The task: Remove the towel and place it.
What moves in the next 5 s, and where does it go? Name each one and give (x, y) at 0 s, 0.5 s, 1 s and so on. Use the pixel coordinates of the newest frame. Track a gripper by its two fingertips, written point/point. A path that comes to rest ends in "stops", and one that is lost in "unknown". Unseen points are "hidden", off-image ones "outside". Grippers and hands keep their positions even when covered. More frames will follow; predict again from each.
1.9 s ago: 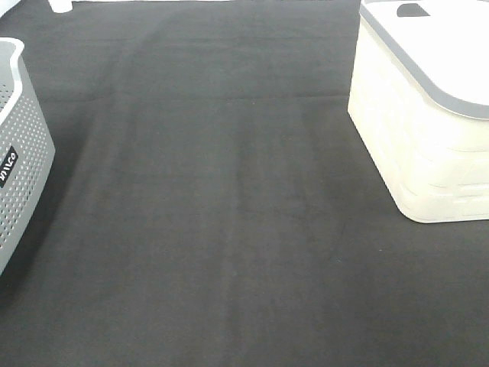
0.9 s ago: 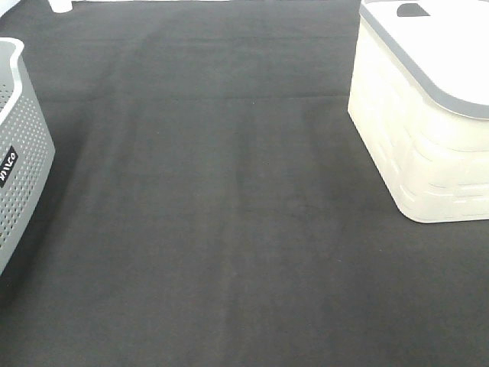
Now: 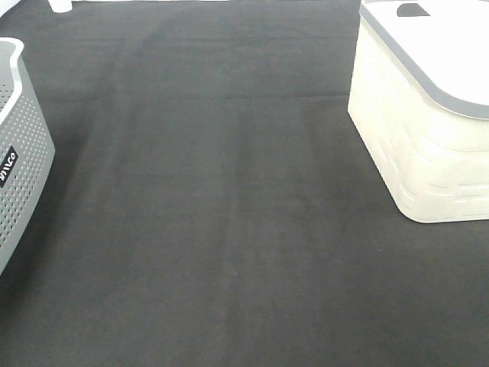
grey-purple towel: hidden hidden hidden hidden hidden hidden hidden hidden hidden (74, 41) (158, 49)

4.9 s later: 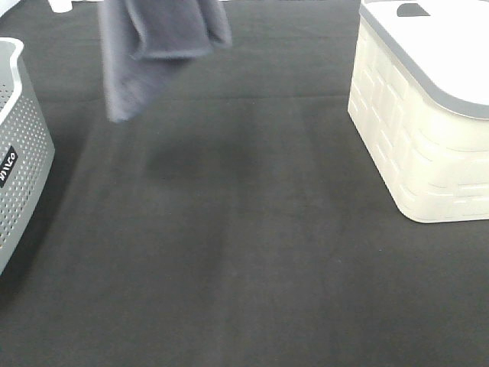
grey-purple towel: (155, 44) (165, 63) (176, 83) (175, 92) (177, 91) (175, 90) (174, 86) (166, 81) (171, 82) (219, 84) (249, 63)
right gripper: outside outside (437, 158)/(439, 142) (323, 138)/(326, 119) (201, 173)/(221, 141) (137, 175)/(167, 145) (133, 166)/(161, 144) (142, 143)/(161, 129) (204, 100)/(209, 97) (301, 90)/(307, 92) outside

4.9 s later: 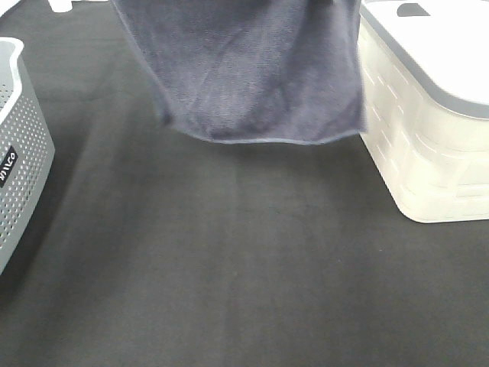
grey-purple towel: (252, 65) (228, 52) (214, 69) (214, 131) (216, 145) (226, 165) (236, 184) stops
left gripper: outside outside outside (105, 132)/(105, 127) (105, 138)/(105, 132) (110, 134)/(100, 120) (114, 119)/(95, 94) outside outside outside outside
right gripper: outside outside outside (332, 199)/(315, 148) (329, 203)/(314, 151) (341, 193)/(315, 150) (355, 176)/(317, 142) outside outside outside outside

